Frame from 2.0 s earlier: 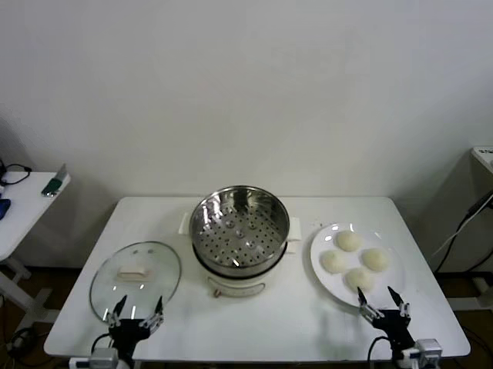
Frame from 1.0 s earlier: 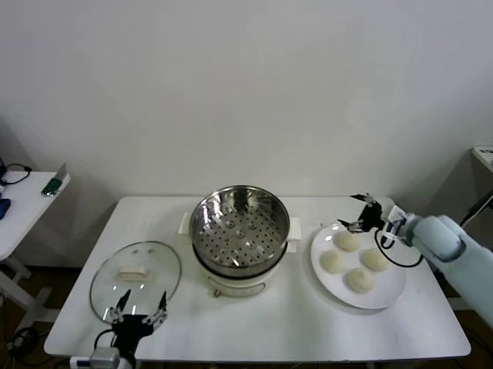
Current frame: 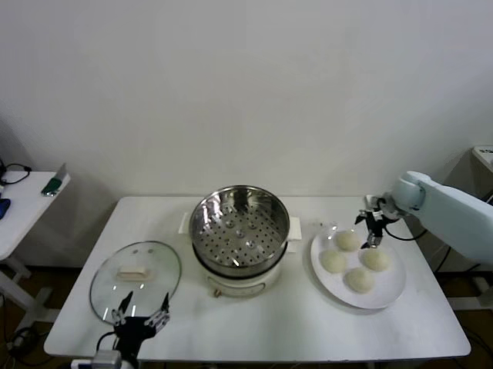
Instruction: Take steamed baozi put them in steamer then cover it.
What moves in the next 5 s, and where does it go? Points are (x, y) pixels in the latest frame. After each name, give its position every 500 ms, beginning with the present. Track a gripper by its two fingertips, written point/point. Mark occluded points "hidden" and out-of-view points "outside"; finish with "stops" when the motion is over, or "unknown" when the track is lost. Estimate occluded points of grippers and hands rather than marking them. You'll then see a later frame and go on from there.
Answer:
white baozi: (348, 241) (346, 239) (338, 230) (305, 195) (265, 205) (243, 211) stops
robot's right gripper: (356, 228)/(361, 253) (350, 231)/(354, 251) (346, 220)/(352, 239) (291, 183)/(308, 199) (248, 205)/(269, 212) (233, 209)/(253, 213) (233, 210)/(258, 215) (254, 186)/(280, 200) (328, 208)/(343, 233) (342, 240)/(350, 267) (340, 250)/(345, 275)

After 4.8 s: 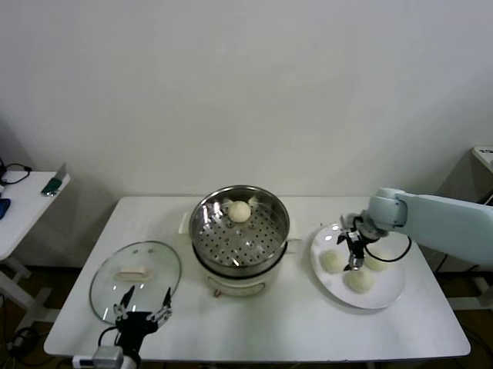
white baozi: (334, 261) (334, 252) (334, 243) (298, 202) (249, 209) (221, 224) (219, 229) stops
robot's right gripper: (341, 248)/(347, 274) (338, 253)/(341, 273) (338, 233)/(341, 252) (296, 184)/(299, 205) (238, 203)/(242, 225) (224, 217)/(227, 238) (223, 213)/(228, 240) (294, 205)/(303, 232) (353, 246)/(362, 275) (361, 260)/(369, 288) (361, 268)/(367, 294)

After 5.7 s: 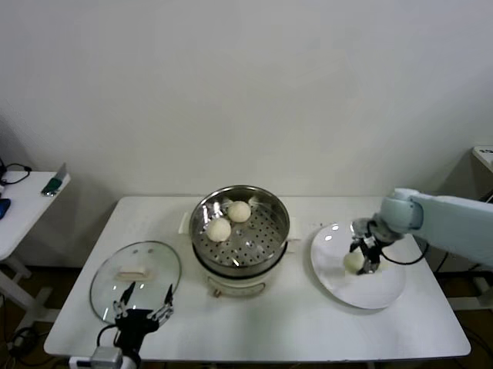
white baozi: (356, 262) (303, 215) (257, 231) (239, 249) stops
white baozi: (376, 259) (376, 259) (376, 259) (376, 259) (376, 259) (376, 259) (376, 259) (376, 259) (375, 259) (370, 250) (336, 213)
robot's right gripper: (352, 246)/(360, 268) (291, 199)/(309, 219) (241, 231)/(266, 241) (229, 249)/(254, 254) (227, 242)/(257, 250) (304, 196)/(327, 217) (377, 224)/(390, 250) (389, 243)/(397, 270) (381, 248)/(388, 274) (378, 246)/(383, 266) (333, 195)/(338, 216)

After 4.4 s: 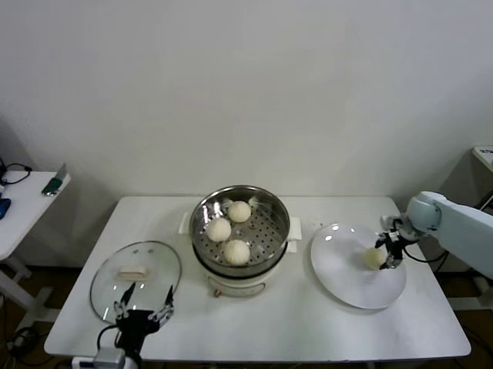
white baozi: (375, 258) (349, 217) (282, 196) (266, 214) (262, 228) (262, 233) stops
robot's left gripper: (137, 281)/(173, 283) (137, 276)/(174, 279) (135, 271)/(172, 274) (133, 270)/(170, 272) (134, 269)/(170, 272) (132, 269)/(168, 271) (132, 266)/(168, 267) (132, 261)/(169, 263) (123, 257)/(160, 261) (98, 251)/(129, 263) (114, 266)/(127, 280)
robot's right gripper: (380, 250)/(385, 270) (347, 204)/(352, 225) (285, 188)/(290, 211) (272, 207)/(277, 229) (266, 220)/(272, 242) (261, 204)/(266, 232) (275, 166)/(266, 192) (327, 167)/(305, 184) (375, 235)/(348, 243) (378, 271)/(348, 276) (380, 272)/(349, 276)

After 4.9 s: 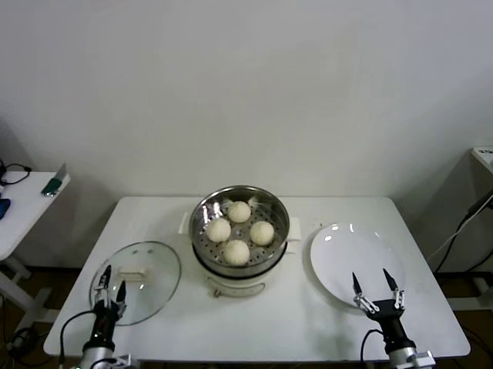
glass lid with white handle: (136, 283) (136, 283) (136, 283) (130, 282) (143, 255) (155, 228) (190, 216) (227, 220) (239, 225) stops
robot's left gripper: (111, 263)/(126, 278) (123, 263)/(131, 278) (124, 254)/(129, 265) (123, 260)/(124, 261) (101, 230)/(102, 232) (120, 194)/(122, 196) (175, 187)/(177, 189) (219, 188)/(220, 190) (228, 195)/(229, 197) (229, 198)/(229, 200) (228, 201)/(229, 204)
robot's right gripper: (380, 271)/(349, 275) (382, 275)/(351, 278) (384, 277)/(352, 279) (383, 272)/(351, 275) (383, 271)/(351, 274) (384, 270)/(353, 273) (383, 270)/(351, 272) (385, 268)/(354, 270) (390, 268)/(358, 269) stops

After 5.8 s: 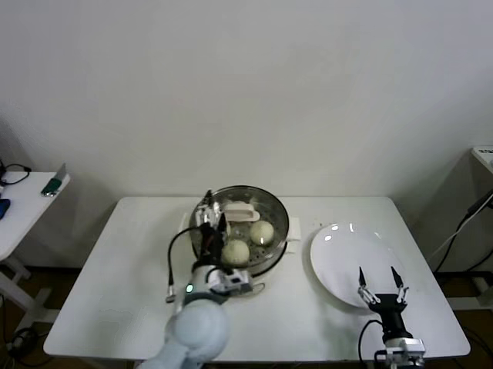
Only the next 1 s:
robot's left gripper: (211, 190)/(225, 212) (148, 200)/(181, 215) (126, 246)/(159, 250)

